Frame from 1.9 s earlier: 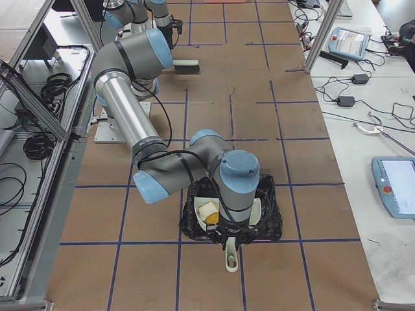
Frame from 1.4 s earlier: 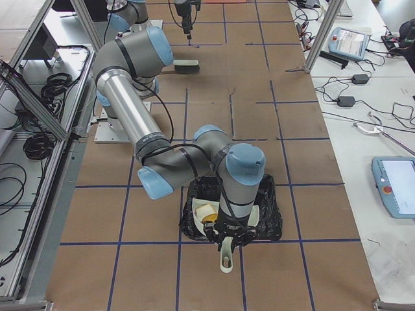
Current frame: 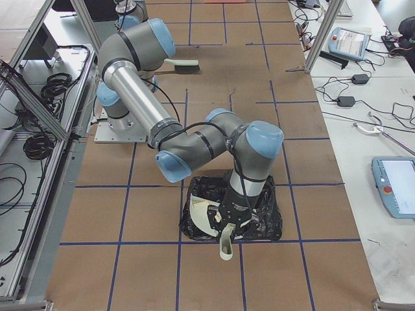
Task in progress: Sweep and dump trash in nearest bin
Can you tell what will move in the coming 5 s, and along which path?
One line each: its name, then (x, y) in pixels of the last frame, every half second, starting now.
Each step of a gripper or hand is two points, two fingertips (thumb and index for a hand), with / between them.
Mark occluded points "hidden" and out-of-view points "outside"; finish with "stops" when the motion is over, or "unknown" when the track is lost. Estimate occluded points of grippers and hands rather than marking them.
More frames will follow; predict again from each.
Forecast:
pale green dustpan: (224, 220) (222, 218) (221, 216) (221, 213) (222, 212) (224, 213) (226, 212) (230, 211) (237, 204) (245, 196) (252, 170)
human hand: outside (397, 25)/(390, 27) (376, 25)/(370, 25) (367, 26)/(362, 25) (374, 27)/(369, 26) stops
robot's right gripper: (217, 241)/(228, 244) (215, 239)/(226, 242) (221, 235)/(231, 238) (220, 228)/(231, 232) (217, 227)/(228, 230) (219, 227)/(230, 230) (218, 221)/(229, 224) (224, 220)/(235, 222) (232, 214)/(244, 215) (241, 207)/(252, 207) (244, 188)/(254, 187)

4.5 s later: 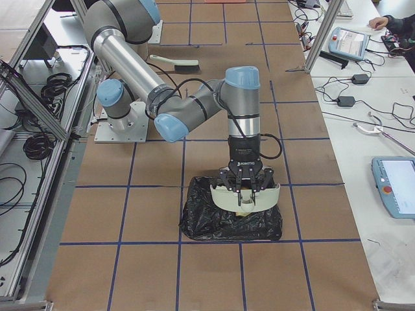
pale green dustpan: (245, 196) (252, 169) (260, 142) (267, 116) (266, 94) (265, 72) (265, 50) (255, 50) (246, 51) (250, 57) (251, 61)
robot's right gripper: (241, 207)/(252, 207) (244, 187)/(254, 186) (249, 159)/(259, 159) (249, 125)/(258, 126) (248, 93)/(255, 95) (247, 67)/(252, 71) (239, 49)/(242, 53) (230, 43)/(232, 47) (226, 45)/(226, 49) (231, 51)/(232, 55) (230, 57)/(230, 60)

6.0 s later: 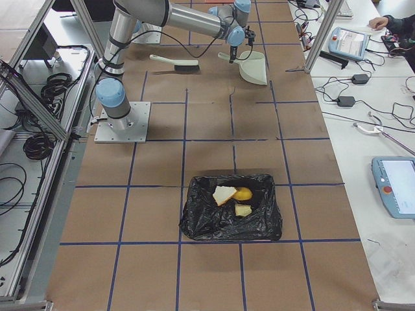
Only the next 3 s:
robot's right gripper: (231, 59)/(231, 63) (233, 59)/(233, 63) (233, 59)/(233, 63) (235, 53)/(235, 63) (237, 49)/(238, 60) (235, 53)/(238, 66) (227, 53)/(230, 66)

